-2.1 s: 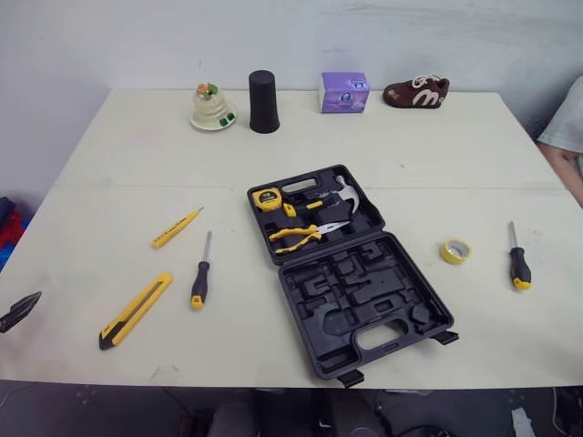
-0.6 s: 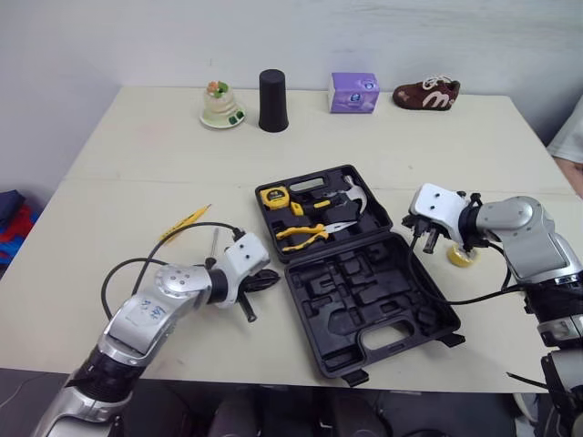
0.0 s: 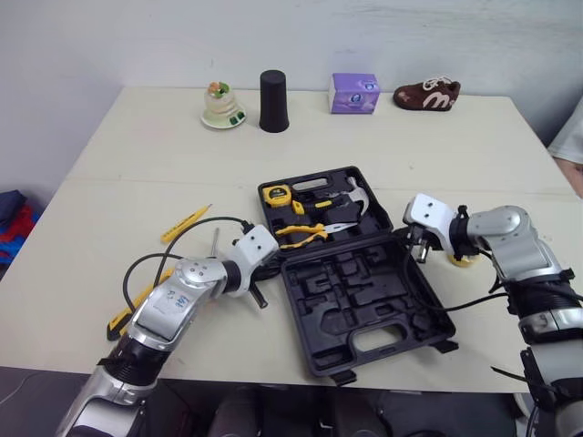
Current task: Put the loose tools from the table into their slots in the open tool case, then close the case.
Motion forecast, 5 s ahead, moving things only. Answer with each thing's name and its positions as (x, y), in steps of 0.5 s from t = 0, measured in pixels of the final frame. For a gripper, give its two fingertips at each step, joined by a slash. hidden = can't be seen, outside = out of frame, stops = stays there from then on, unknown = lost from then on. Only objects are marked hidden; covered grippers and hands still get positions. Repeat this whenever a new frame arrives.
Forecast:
black tool case: (350, 271) (339, 282) stops
black and yellow screwdriver: (207, 274) (207, 274) (207, 274) (207, 274) (207, 274) (207, 274) (207, 274) (207, 271) (219, 240) (275, 245) (316, 270)
left gripper: (281, 265)/(282, 269) (273, 257)/(274, 261) (227, 245)/(240, 260) (106, 241)/(133, 269) (10, 269)/(36, 291) (71, 257)/(108, 277) (167, 250)/(192, 272) (189, 269)/(208, 281) (209, 249)/(221, 258) (268, 247)/(271, 256) (311, 264)/(310, 273)
right gripper: (392, 232)/(392, 237) (391, 259)/(391, 264) (445, 252)/(433, 272) (523, 240)/(494, 282) outside (534, 234)/(496, 274) (443, 216)/(420, 270) (432, 227)/(414, 284) (430, 231)/(414, 288) (447, 244)/(429, 297) (450, 253)/(430, 304)

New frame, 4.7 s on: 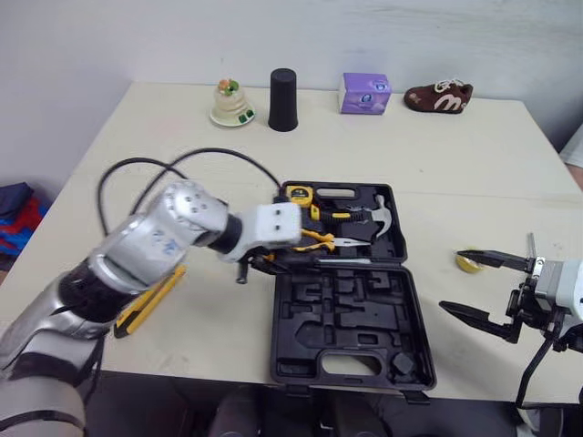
black and yellow screwdriver: (308, 262) (322, 275) (321, 273) (319, 274) stops
left gripper: (302, 258)/(301, 267) (318, 269)/(316, 278) (317, 268)/(315, 277) (353, 255)/(355, 271) (330, 268)/(330, 274) (325, 273)/(325, 278) (301, 219)/(302, 247) (148, 240)/(169, 264) (26, 263)/(67, 279) (149, 216)/(183, 246) (259, 213)/(277, 262)
right gripper: (456, 252)/(438, 303) (445, 253)/(424, 305) (443, 252)/(420, 303) (441, 253)/(418, 305) (447, 262)/(424, 313) (454, 268)/(428, 316) (522, 262)/(479, 296) outside outside outside (558, 279)/(515, 284)

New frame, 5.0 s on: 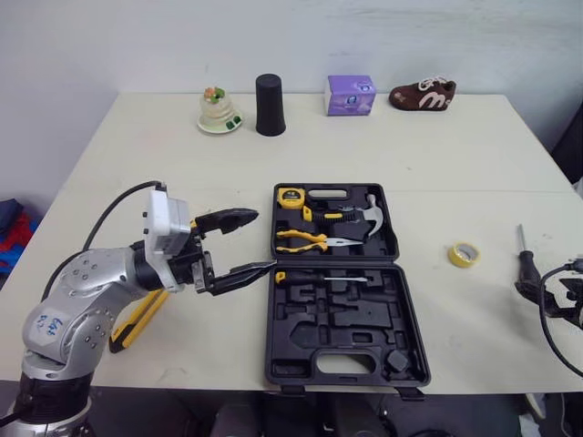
black and yellow screwdriver: (527, 266) (531, 268) (510, 204) (348, 285) (353, 288) (357, 289) (358, 291) stops
left gripper: (259, 213)/(277, 262) (272, 225)/(289, 277) (272, 245)/(278, 306) (270, 259)/(269, 315) (267, 266)/(268, 322) (266, 268)/(268, 323) (265, 263)/(266, 318) (263, 262)/(264, 315) (187, 245)/(205, 287) (80, 259)/(117, 284) (65, 246)/(104, 262)
right gripper: (558, 279)/(515, 284) (541, 276)/(523, 280) (521, 208)/(511, 226) (357, 280)/(357, 290) (359, 282)/(359, 293) (354, 277)/(355, 288) (345, 276)/(346, 284) (341, 288)/(341, 292) (414, 265)/(406, 287) (518, 272)/(511, 306) (532, 252)/(513, 293)

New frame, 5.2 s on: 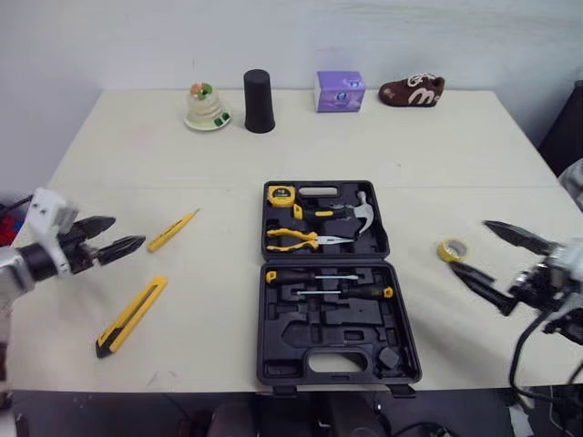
yellow voltage tester pen: (181, 227) (181, 227) (205, 216) (262, 255) (305, 298) (305, 300) (308, 304) stops
left gripper: (116, 219)/(146, 238) (157, 222)/(178, 239) (194, 216)/(202, 227) (252, 250)/(253, 265) (296, 291)/(294, 305) (298, 293)/(297, 308) (305, 291)/(304, 318) (309, 295)/(308, 308) (312, 300)/(311, 305) (312, 307)/(312, 311) (312, 307)/(312, 311)
right gripper: (483, 222)/(448, 264) (421, 219)/(394, 269) (427, 227)/(401, 279) (440, 259)/(421, 314) (435, 267)/(418, 321) (435, 269)/(417, 321) (436, 270)/(419, 323) (439, 274)/(421, 326) (440, 279)/(422, 331) (437, 287)/(420, 338) (437, 289)/(420, 339)

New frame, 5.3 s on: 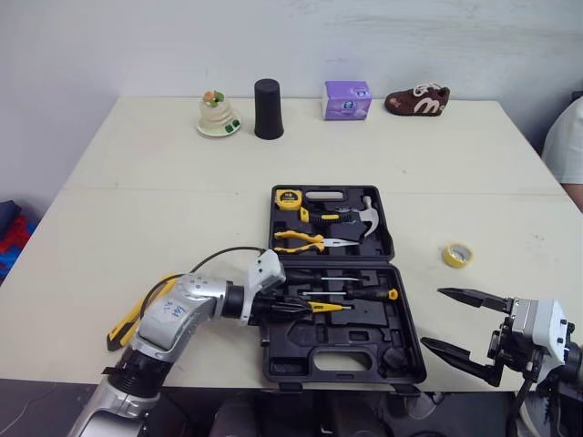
yellow utility knife: (140, 310) (140, 310) (140, 310) (140, 310) (140, 310) (140, 310) (140, 310) (141, 312) (142, 313) (206, 293) (339, 331)
left gripper: (312, 307)/(312, 311) (321, 302)/(321, 308) (321, 306)/(321, 310) (318, 304)/(317, 309) (191, 247)/(213, 276) (93, 251)/(130, 280) (38, 273)/(82, 294) (89, 288)/(120, 307) (140, 303)/(159, 320) (210, 281)/(218, 302) (332, 318)/(330, 347)
right gripper: (436, 290)/(420, 340) (436, 293)/(419, 343) (433, 292)/(416, 343) (436, 286)/(416, 334) outside outside outside outside (398, 279)/(387, 345) (429, 280)/(410, 340) (479, 313)/(455, 371)

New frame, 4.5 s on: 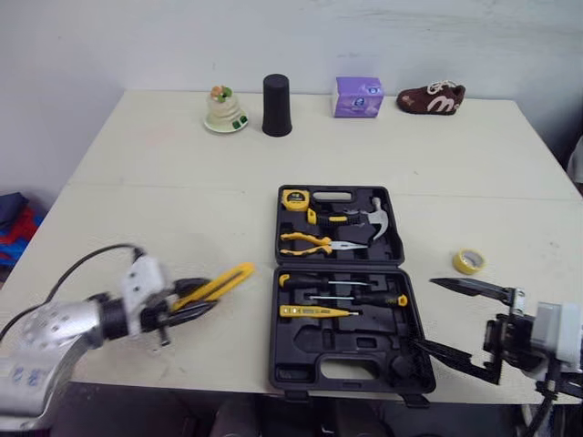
yellow utility knife: (206, 293) (339, 331) (341, 334) (343, 336) (341, 339) stops
left gripper: (210, 281)/(218, 302) (332, 318)/(330, 347) (335, 320)/(335, 348) (339, 323)/(341, 350) (352, 314)/(354, 359) (343, 334)/(341, 340) (339, 338)/(338, 344) (328, 322)/(328, 336) (214, 257)/(230, 288) (107, 241)/(142, 264) (204, 232)/(224, 276)
right gripper: (429, 280)/(410, 340) (479, 313)/(455, 371) (479, 313)/(454, 371) (478, 313)/(452, 371) (485, 330)/(458, 387) (482, 329)/(455, 384) (480, 329)/(454, 382) (503, 326)/(472, 372) (578, 317)/(530, 348) outside (525, 253)/(499, 291)

